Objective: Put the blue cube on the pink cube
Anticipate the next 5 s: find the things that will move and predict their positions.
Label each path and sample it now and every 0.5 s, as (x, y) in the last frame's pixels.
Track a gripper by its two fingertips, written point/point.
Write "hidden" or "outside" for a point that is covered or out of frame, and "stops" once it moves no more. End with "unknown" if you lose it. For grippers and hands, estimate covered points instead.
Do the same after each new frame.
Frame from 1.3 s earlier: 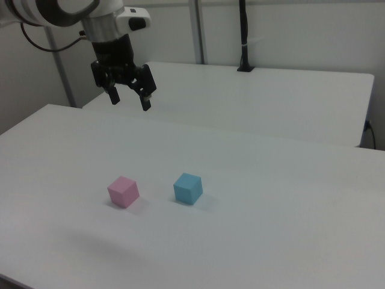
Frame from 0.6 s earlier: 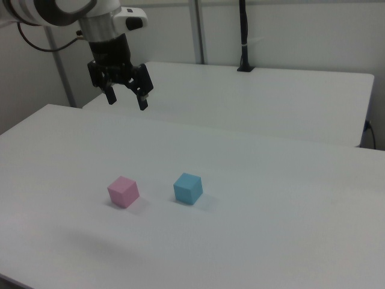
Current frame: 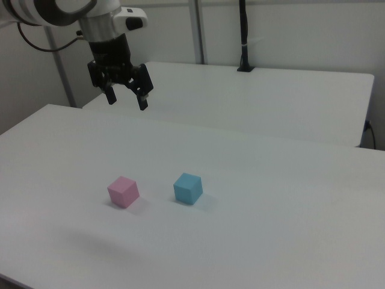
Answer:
blue cube: (188, 188) (188, 188) (188, 188) (188, 188) (188, 188) (188, 188) (188, 188) (185, 187) (168, 178) (151, 169) (139, 169)
gripper: (143, 108)/(114, 103) (143, 108)/(114, 103) (142, 110)/(113, 105) (140, 112)/(111, 107) (165, 128)/(134, 123) (192, 159)/(165, 151) (193, 175)/(169, 167) (194, 187)/(170, 180) (191, 190)/(174, 185) (172, 174)/(157, 171) (130, 168)/(115, 165)

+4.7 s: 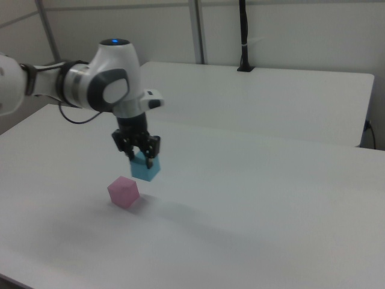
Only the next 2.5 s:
blue cube: (145, 166) (135, 171) (125, 176) (121, 179) stops
gripper: (151, 167)/(136, 164) (125, 171)/(111, 168) (124, 179)/(109, 176) (127, 174)/(106, 169) (118, 127)/(97, 123) (139, 114)/(112, 107)

